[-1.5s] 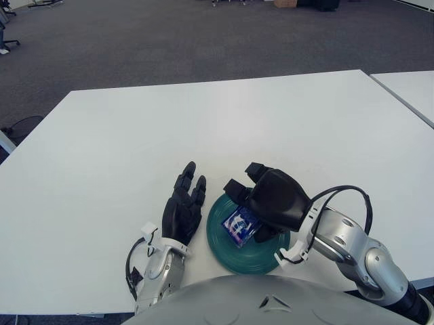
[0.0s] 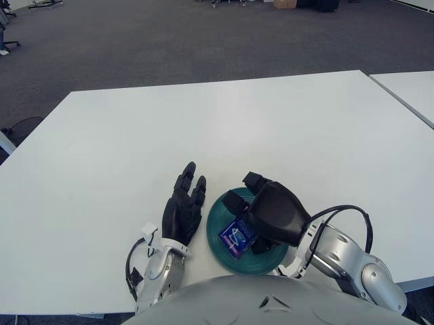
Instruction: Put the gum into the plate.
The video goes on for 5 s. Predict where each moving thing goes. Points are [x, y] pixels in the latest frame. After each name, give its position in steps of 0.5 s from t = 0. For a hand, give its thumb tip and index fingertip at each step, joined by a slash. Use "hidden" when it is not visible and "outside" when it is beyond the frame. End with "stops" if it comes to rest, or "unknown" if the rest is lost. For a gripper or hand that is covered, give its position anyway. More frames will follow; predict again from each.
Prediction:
left robot hand: [179, 190]/[193, 163] [179, 190]/[193, 163] [179, 190]/[193, 163] [179, 190]/[194, 164] [179, 191]/[194, 164] [177, 191]/[192, 163] [174, 191]/[191, 162] [173, 192]/[189, 163] [180, 194]/[185, 164] [181, 181]/[182, 152] [181, 173]/[180, 145]
right robot hand: [254, 250]/[229, 205] [253, 252]/[230, 206] [254, 253]/[228, 204] [254, 249]/[224, 199] [250, 232]/[225, 181] [261, 192]/[250, 152] [280, 169]/[278, 139] [298, 173]/[298, 146] [300, 179]/[296, 151] [298, 171]/[296, 143] [298, 166]/[296, 139]

